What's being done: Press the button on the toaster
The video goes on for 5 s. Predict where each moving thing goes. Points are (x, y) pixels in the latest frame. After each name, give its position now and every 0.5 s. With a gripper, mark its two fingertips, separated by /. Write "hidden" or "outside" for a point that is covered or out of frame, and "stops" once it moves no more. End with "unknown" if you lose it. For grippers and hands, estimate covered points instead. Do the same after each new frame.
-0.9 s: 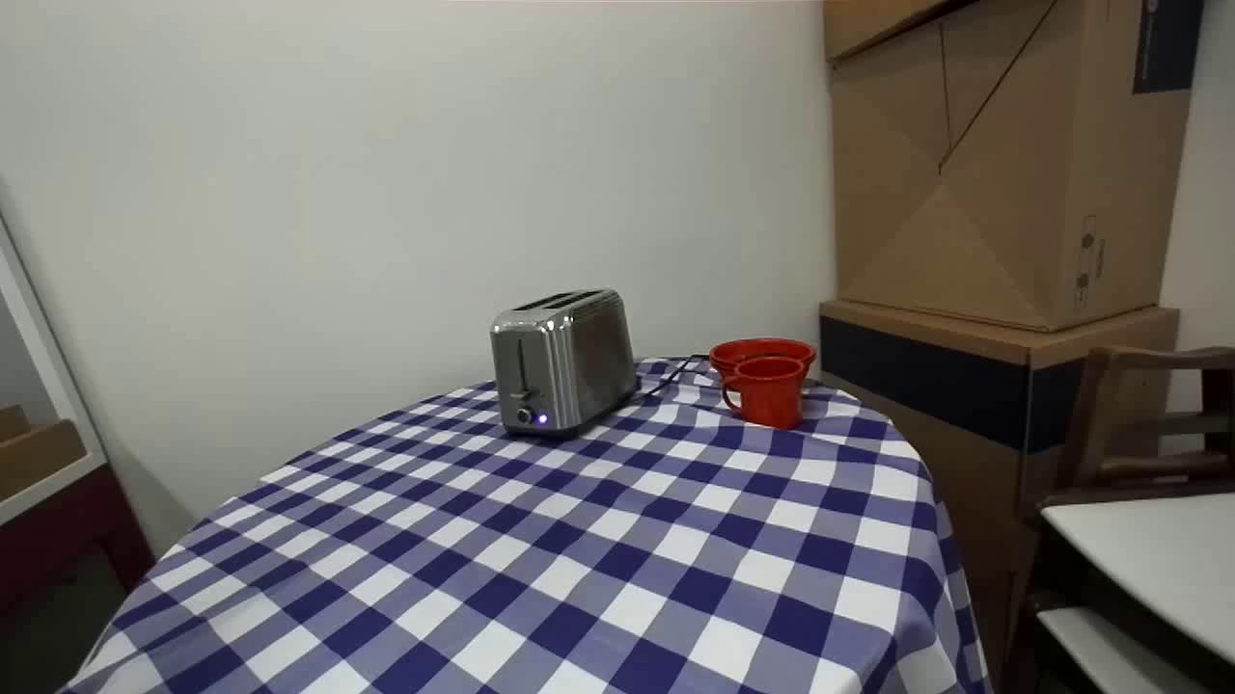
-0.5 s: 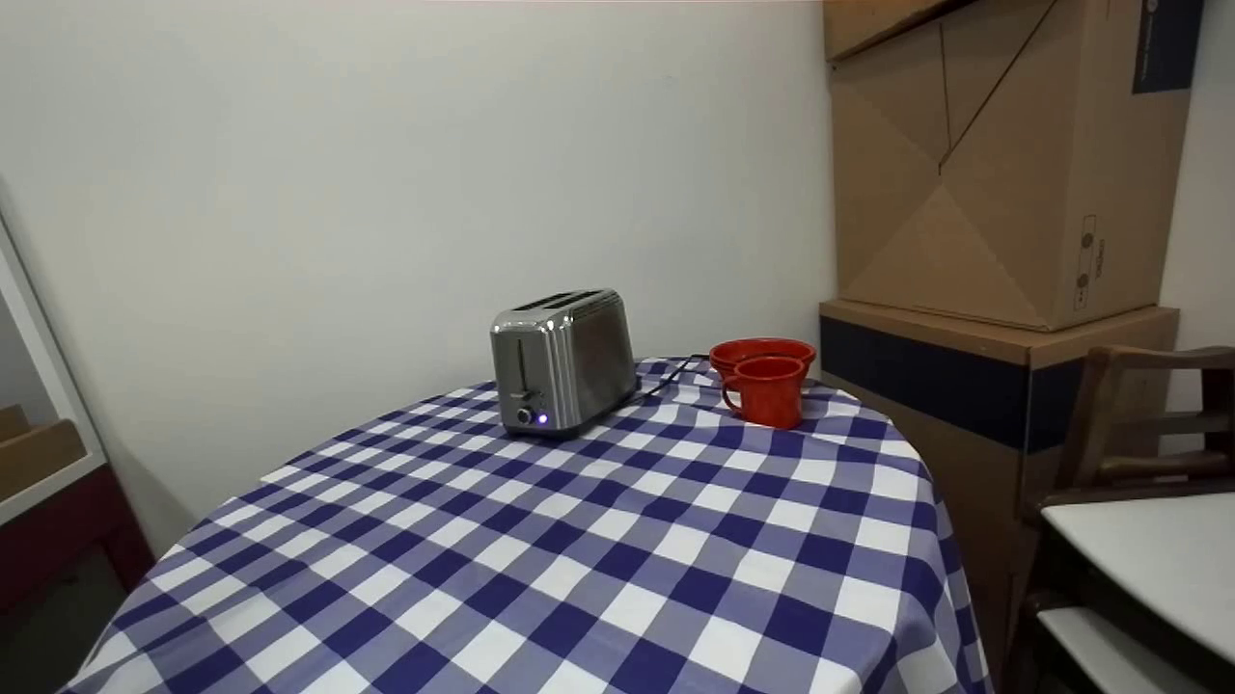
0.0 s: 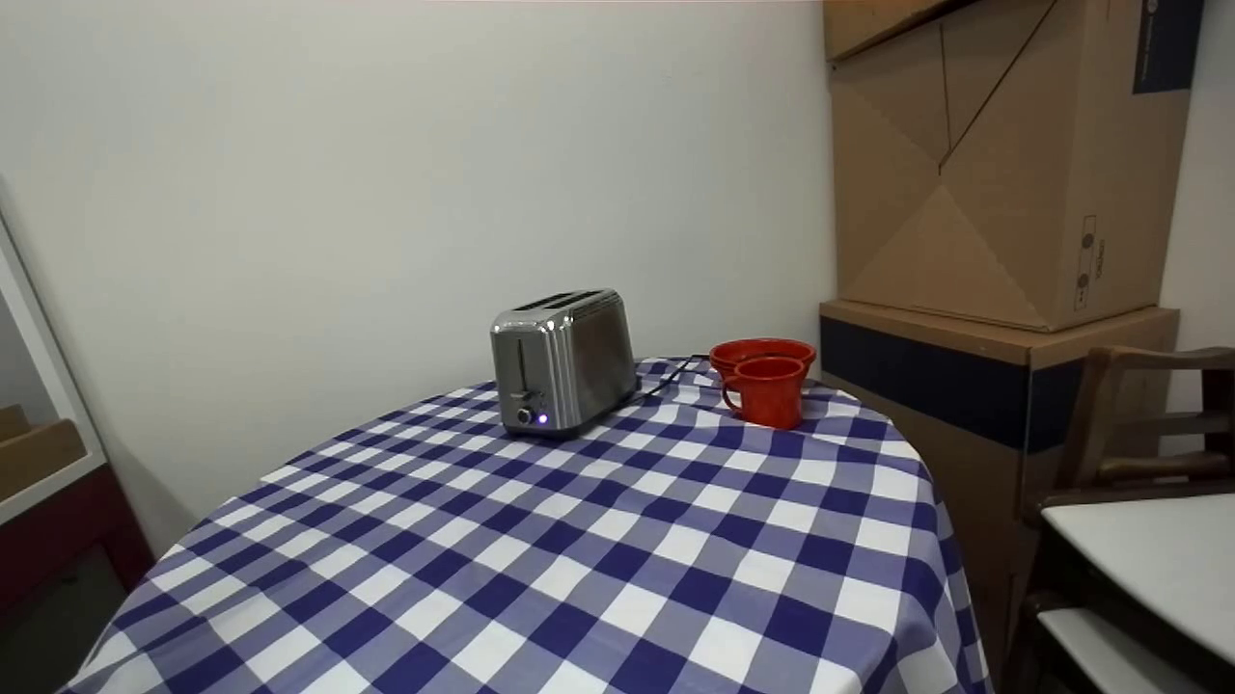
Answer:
gripper: outside (428, 108)/(357, 136) (496, 243)/(429, 255) (546, 330)/(483, 339) (566, 378)/(510, 386) (580, 409)/(529, 417) (582, 435)/(533, 441) (593, 428)/(546, 432) (586, 432)/(542, 433) (585, 422)/(541, 423) (586, 421)/(543, 421)

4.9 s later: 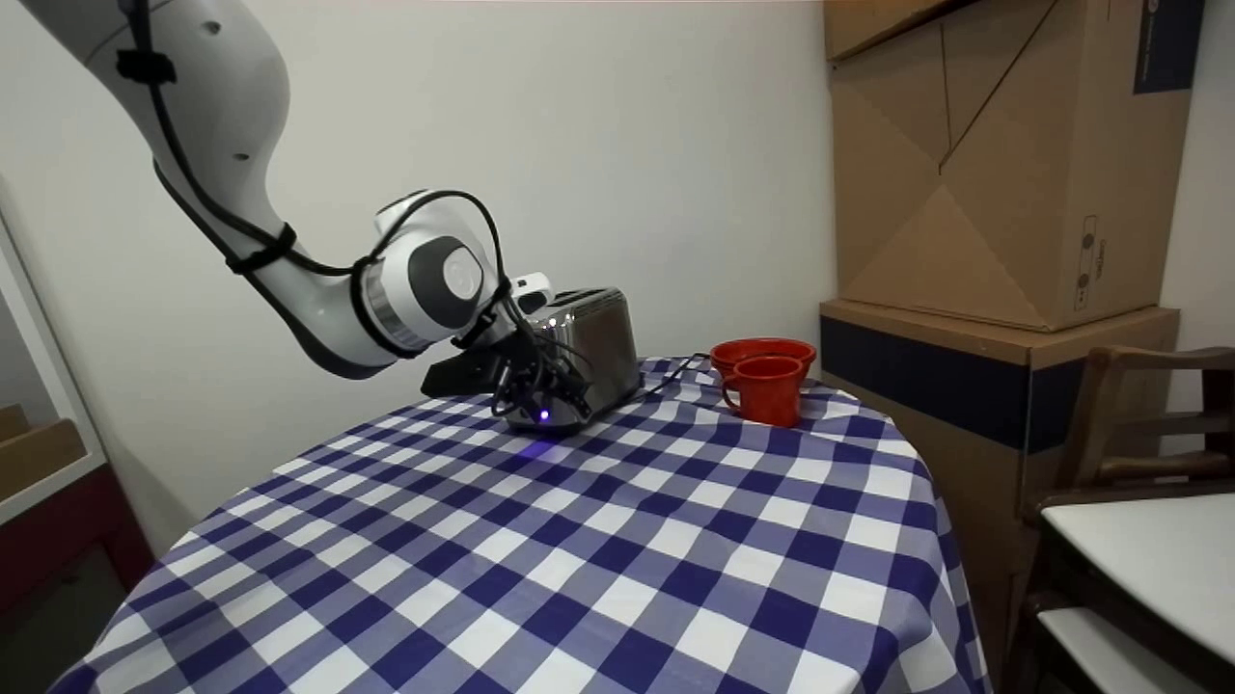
gripper: (586, 421)/(542, 421) (588, 421)/(545, 421) (588, 421)/(545, 420) (587, 423)/(545, 421) (581, 441)/(539, 437) (585, 445)/(543, 441) (586, 432)/(544, 428) (587, 423)/(545, 418) (587, 416)/(545, 412) (548, 437)/(505, 430) (511, 404)/(463, 399)

